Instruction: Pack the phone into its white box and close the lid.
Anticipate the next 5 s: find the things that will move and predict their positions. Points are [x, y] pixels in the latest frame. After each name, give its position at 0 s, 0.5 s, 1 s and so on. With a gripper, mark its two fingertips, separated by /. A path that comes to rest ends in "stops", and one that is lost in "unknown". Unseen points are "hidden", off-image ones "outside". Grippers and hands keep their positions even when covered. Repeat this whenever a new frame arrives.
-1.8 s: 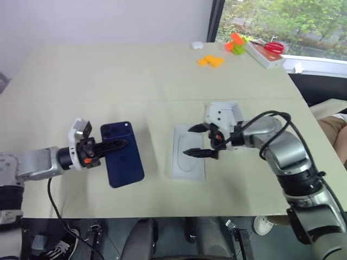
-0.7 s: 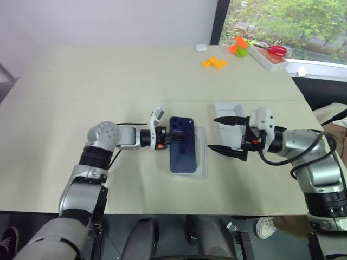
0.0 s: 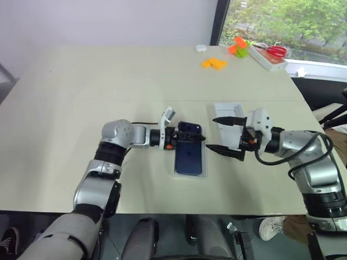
left gripper: [206, 138]/[196, 140] [204, 140]/[195, 142] [197, 138]/[190, 141] [191, 140]/[186, 143] [185, 141]/[182, 144] [179, 140]/[176, 143] [170, 134]/[167, 136] [164, 129]/[162, 131] [162, 128]/[159, 129] stops
right gripper: [212, 120]/[205, 145] [211, 121]/[204, 146] [210, 118]/[203, 143] [207, 118]/[201, 143] [206, 118]/[200, 143] [206, 117]/[200, 142] [205, 114]/[198, 135] [197, 118]/[196, 126] [192, 123]/[193, 125] stops

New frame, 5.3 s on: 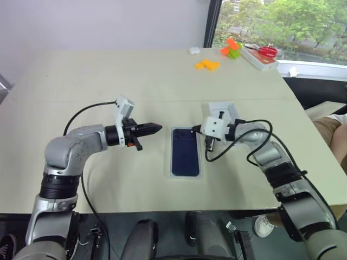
left gripper: [163, 127]/[160, 128] [158, 127]/[156, 129] [144, 113]/[155, 127] [149, 112]/[159, 126] [150, 114]/[161, 126] [151, 115]/[162, 127] [151, 115]/[163, 128] [151, 115]/[163, 128] [151, 114]/[163, 127] [151, 113]/[164, 126] [151, 111]/[163, 125]
right gripper: [191, 128]/[192, 129] [207, 112]/[203, 120] [214, 117]/[205, 120] [213, 116]/[207, 114] [213, 120]/[205, 121] [213, 122]/[205, 124] [214, 123]/[207, 126] [218, 124]/[214, 126] [220, 124]/[216, 126] [221, 124]/[218, 125] [218, 122]/[215, 123]

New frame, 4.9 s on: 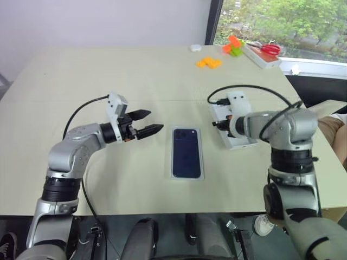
white box lid with phone picture: [233, 125] [214, 110] [196, 96] [180, 117] [170, 135] [164, 146] [170, 144] [174, 145] [178, 146] [187, 151] [186, 151]
left gripper: [151, 112]/[164, 126] [149, 109]/[162, 123] [148, 107]/[160, 120] [142, 104]/[153, 117] [142, 109]/[152, 123] [146, 125]/[147, 127] [151, 135]/[152, 137] [162, 137]/[163, 138] [174, 138]/[174, 140] [182, 136]/[183, 138] [167, 129]/[168, 131]
right gripper: [220, 125]/[217, 126] [209, 110]/[206, 108] [197, 94]/[195, 90] [184, 111]/[182, 106] [171, 131]/[169, 126] [163, 141]/[161, 138] [170, 136]/[168, 133] [186, 138]/[184, 135] [202, 140]/[200, 138] [208, 146]/[214, 132] [207, 142]/[212, 131]

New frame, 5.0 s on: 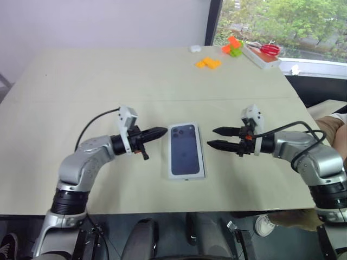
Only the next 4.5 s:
white box lid with phone picture: [186, 151] [187, 151] [188, 151] [192, 151] stops
left gripper: [167, 129]/[168, 131] [155, 152]/[156, 153] [170, 159]/[170, 161] [174, 157]/[175, 158] [175, 153]/[175, 154] [176, 141]/[176, 143] [177, 129]/[177, 131] [181, 135]/[181, 136] [172, 148]/[173, 149] [174, 162]/[175, 164]
right gripper: [207, 142]/[212, 131] [209, 137]/[209, 135] [208, 147]/[208, 146] [207, 149]/[207, 147] [208, 150]/[208, 148] [207, 141]/[207, 139] [207, 131]/[206, 130] [197, 134]/[197, 133] [200, 152]/[200, 151] [196, 160]/[195, 159]

